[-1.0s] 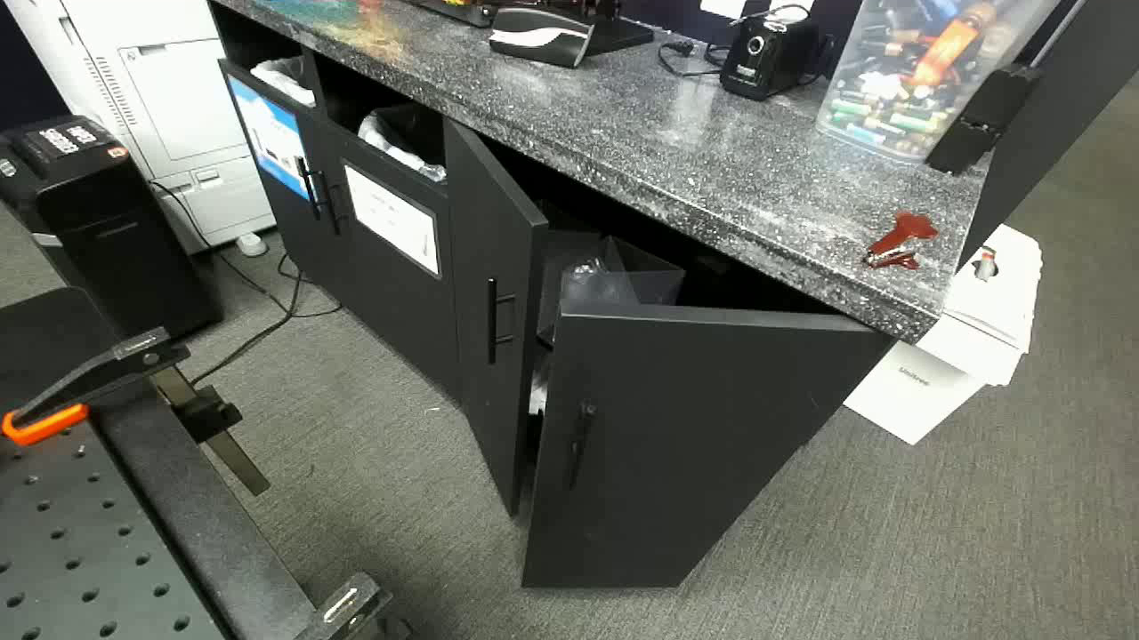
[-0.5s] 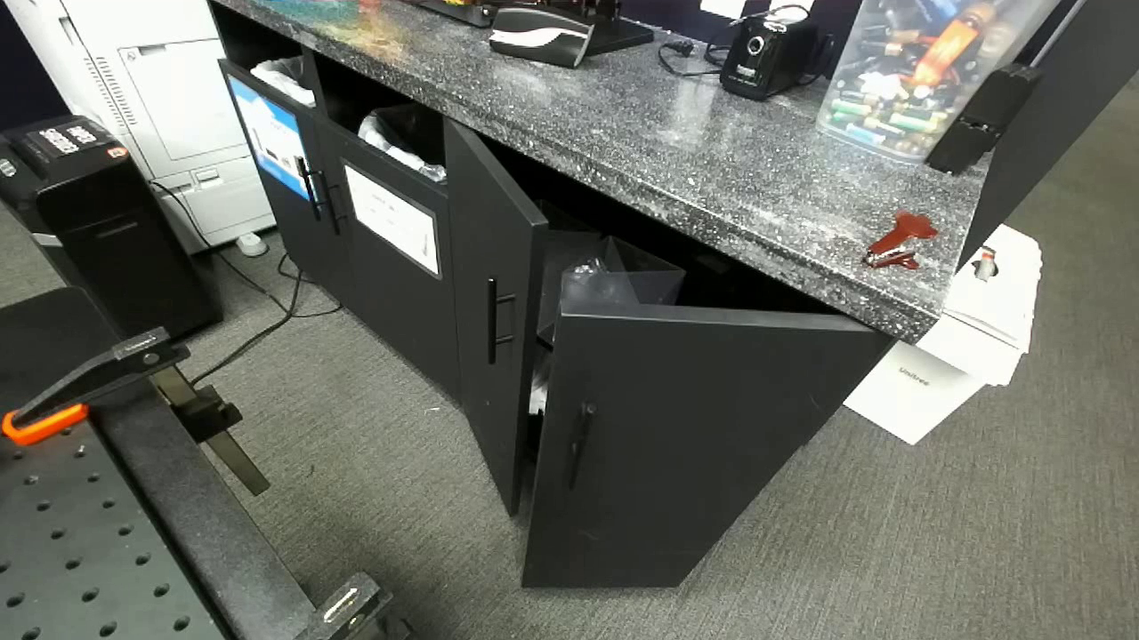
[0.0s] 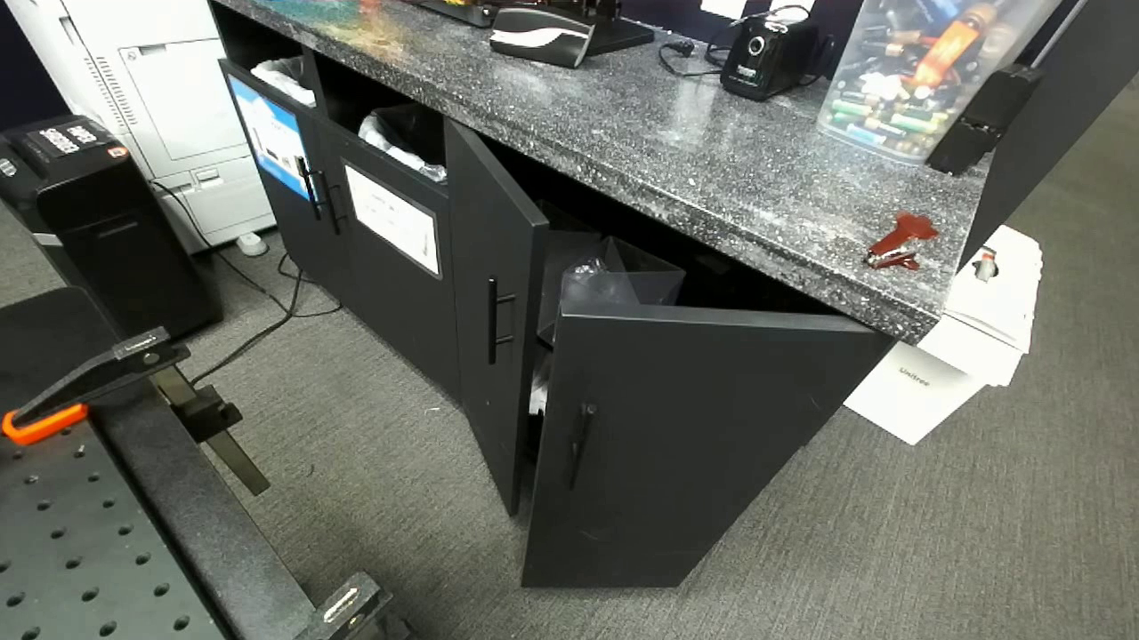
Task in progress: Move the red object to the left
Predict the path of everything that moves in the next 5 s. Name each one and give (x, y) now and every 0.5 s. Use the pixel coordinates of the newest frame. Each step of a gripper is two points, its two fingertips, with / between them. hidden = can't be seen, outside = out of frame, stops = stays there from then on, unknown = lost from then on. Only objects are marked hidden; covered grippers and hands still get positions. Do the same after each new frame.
red staple remover: (900, 240) (900, 240) (900, 240) (900, 240) (900, 240) (900, 240) (900, 240) (900, 240) (910, 249) (826, 145) (719, 66)
black robot gripper: outside outside outside (966, 0)/(1014, 46) (941, 45)/(990, 97) (892, 130)/(945, 192) (853, 207)/(905, 275) (869, 237)/(900, 281) (883, 246)/(897, 267) (805, 140)/(817, 153) (704, 62)/(717, 74)

